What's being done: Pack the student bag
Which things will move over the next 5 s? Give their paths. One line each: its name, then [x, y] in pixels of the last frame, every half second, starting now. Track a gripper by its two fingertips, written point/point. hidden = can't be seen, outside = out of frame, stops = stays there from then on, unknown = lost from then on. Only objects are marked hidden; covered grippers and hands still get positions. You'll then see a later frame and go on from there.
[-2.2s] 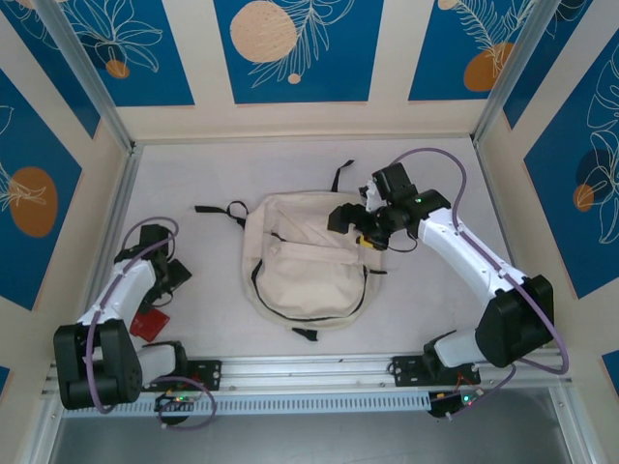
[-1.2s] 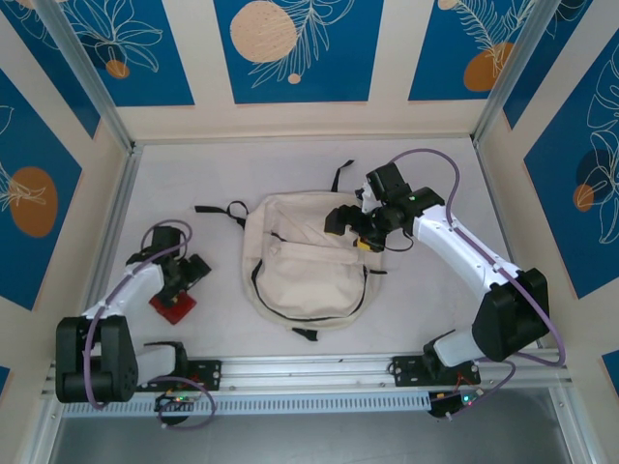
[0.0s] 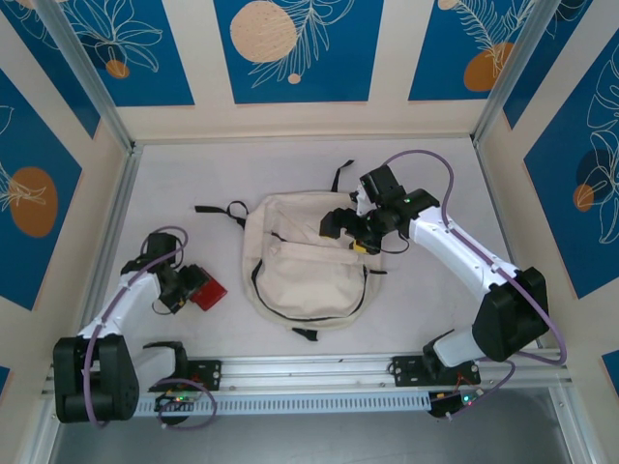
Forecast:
red wallet: [205, 288] [207, 287] [209, 285] [215, 272] [239, 236] [278, 232] [298, 226] [321, 229] [345, 233] [368, 236] [349, 246]
robot's left gripper: [185, 301]/[203, 284] [189, 296]/[200, 285] [193, 290]/[197, 286] [198, 270]/[198, 269] [221, 233]/[221, 232] [261, 226]/[261, 226] [252, 229]/[265, 219] [284, 234]/[304, 227] [305, 238]/[321, 232] [313, 236]/[314, 236] [312, 223]/[313, 223]
robot's right gripper: [323, 236]/[350, 246] [322, 237]/[349, 247] [323, 237]/[350, 247] [321, 236]/[347, 246] [299, 237]/[322, 247] [277, 238]/[291, 244] [297, 236]/[299, 237] [363, 240]/[365, 242] [365, 243]/[368, 245] [364, 243]/[367, 245] [337, 257]/[340, 258]

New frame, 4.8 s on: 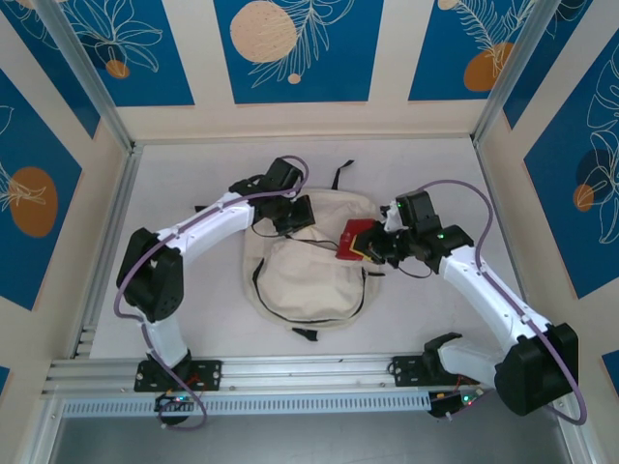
red wallet: [356, 240] [340, 254] [330, 261] [329, 258] [325, 259] [321, 263] [317, 264] [317, 258] [319, 256] [320, 261] [320, 262]
robot's right gripper: [352, 248]/[355, 250] [326, 264]/[328, 265] [330, 276]/[332, 278] [325, 257]/[327, 260] [328, 255]/[335, 264] [331, 264]/[336, 269] [327, 263]/[332, 268] [330, 254]/[331, 257] [329, 245]/[331, 248] [336, 253]/[348, 267] [329, 275]/[339, 283]

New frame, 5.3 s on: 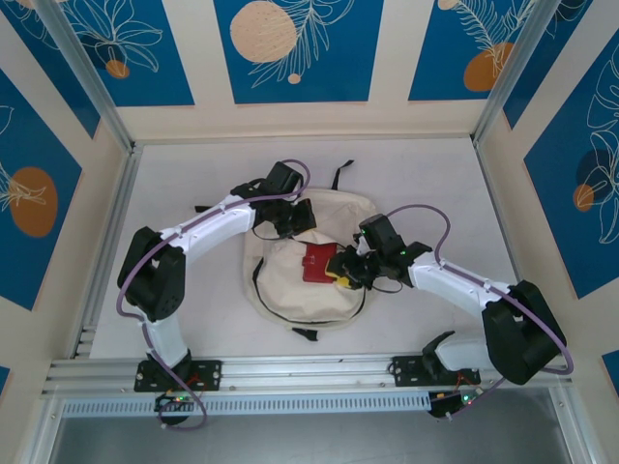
red wallet: [319, 262] [318, 257] [315, 255] [315, 253] [313, 255] [312, 257] [312, 258] [316, 257] [324, 249] stops
robot's right gripper: [327, 272]/[334, 278] [329, 264]/[331, 266] [323, 264]/[324, 265] [335, 254]/[335, 254] [328, 250]/[332, 257] [320, 258]/[327, 264] [316, 263]/[321, 267] [334, 259]/[334, 260] [336, 246]/[336, 247] stops

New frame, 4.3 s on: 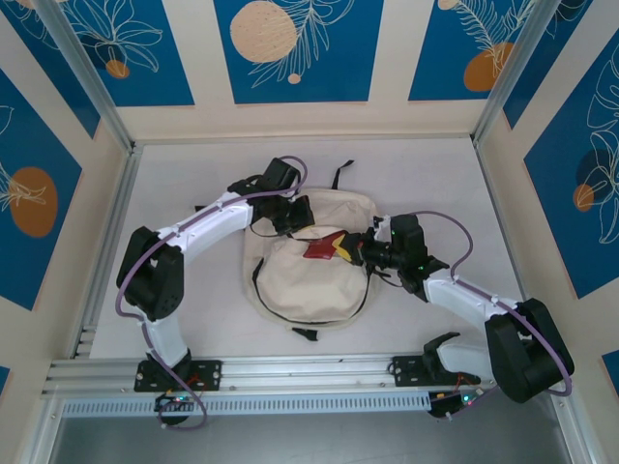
red wallet: [325, 244] [323, 247] [320, 250] [318, 251] [316, 252] [314, 251] [312, 250] [310, 249] [308, 246] [308, 246] hidden
robot's left gripper: [312, 225]/[312, 225] [312, 223]/[312, 223] [312, 223]/[312, 223] [312, 223]/[312, 223] [309, 226]/[309, 226] [305, 228]/[307, 227] [284, 229]/[295, 224] [270, 248]/[278, 244] [272, 248]/[280, 244] [270, 248]/[278, 243] [266, 258]/[275, 252]
robot's right gripper: [336, 243]/[336, 243] [334, 240]/[335, 241] [337, 241]/[343, 250] [330, 262]/[339, 272] [324, 258]/[327, 262] [320, 249]/[323, 251] [319, 264]/[325, 266] [319, 249]/[323, 250] [313, 236]/[315, 237] [318, 226]/[332, 229] [308, 230]/[320, 229]

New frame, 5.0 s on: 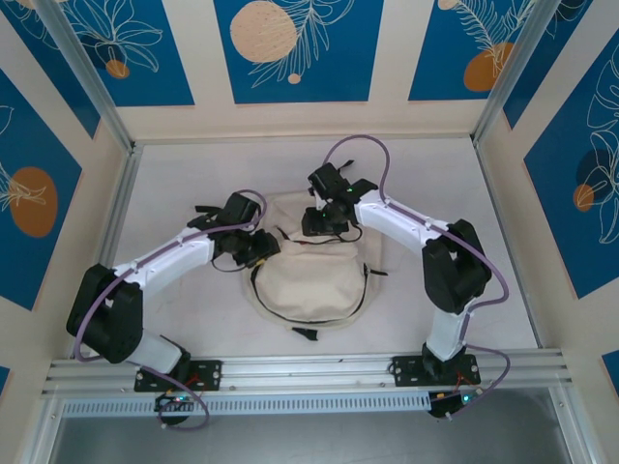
beige backpack: [312, 259] [312, 259] [312, 259] [312, 259] [312, 259] [312, 259] [312, 259] [313, 259] [313, 259] [314, 259] [329, 262]
robot's left gripper: [265, 258]/[275, 252] [257, 256]/[267, 249] [239, 256]/[253, 246] [228, 261]/[246, 246] [231, 262]/[249, 247] [249, 255]/[264, 240] [268, 250]/[276, 241] [275, 248]/[278, 244] [272, 245]/[272, 245] [270, 247]/[270, 247] [265, 249]/[265, 249]
robot's right gripper: [308, 231]/[319, 230] [313, 237]/[318, 237] [285, 237]/[299, 233] [284, 237]/[294, 234] [288, 237]/[291, 236] [285, 228]/[285, 228] [284, 232]/[284, 232] [289, 239]/[290, 239] [305, 237]/[305, 237] [342, 242]/[343, 242] [372, 249]/[373, 249]

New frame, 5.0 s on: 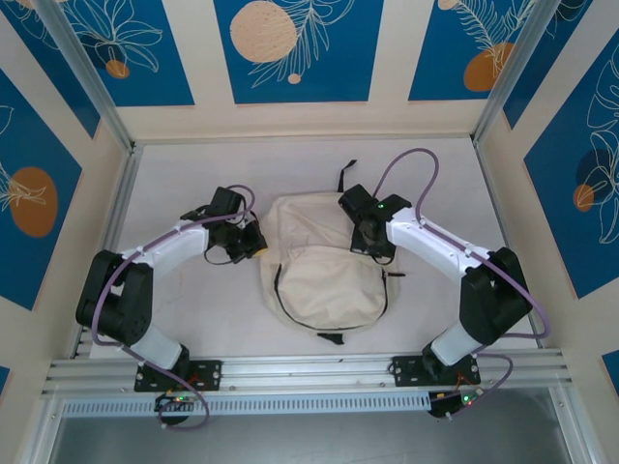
beige backpack: [329, 262] [328, 262] [327, 263] [327, 263] [327, 263] [322, 259] [312, 245] [302, 231] stops
robot's left gripper: [265, 249]/[265, 249] [280, 248]/[295, 239] [292, 252]/[300, 246] [294, 252]/[294, 252] [294, 251]/[294, 251] [285, 240]/[285, 240] [268, 225]/[268, 225] [255, 210]/[270, 203] [167, 213]/[203, 198] [142, 241]/[179, 229] [168, 230]/[204, 228]
robot's right gripper: [372, 249]/[373, 249] [329, 239]/[329, 239] [316, 241]/[317, 241] [364, 239]/[364, 240] [380, 241]/[380, 241] [352, 232]/[352, 232] [327, 211]/[327, 211] [326, 191]/[345, 197] [397, 184]/[433, 193] [417, 218]/[451, 228] [398, 216]/[431, 219]

